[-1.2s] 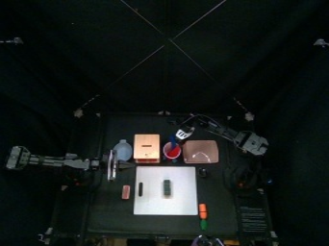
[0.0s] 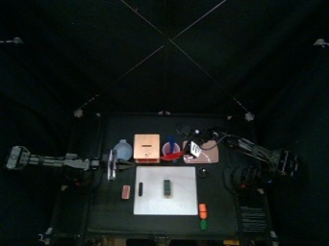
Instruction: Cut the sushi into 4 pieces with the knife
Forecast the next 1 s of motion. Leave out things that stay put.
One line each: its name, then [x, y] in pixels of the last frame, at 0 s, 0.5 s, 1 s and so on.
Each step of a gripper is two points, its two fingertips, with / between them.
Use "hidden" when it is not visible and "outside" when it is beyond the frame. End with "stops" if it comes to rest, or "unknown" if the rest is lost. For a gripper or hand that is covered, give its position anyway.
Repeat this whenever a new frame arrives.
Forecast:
red knife: [174, 155] [168, 159] [165, 164]
robot's right gripper: [183, 152]/[183, 152] [179, 159]/[179, 158] [176, 166]/[176, 165]

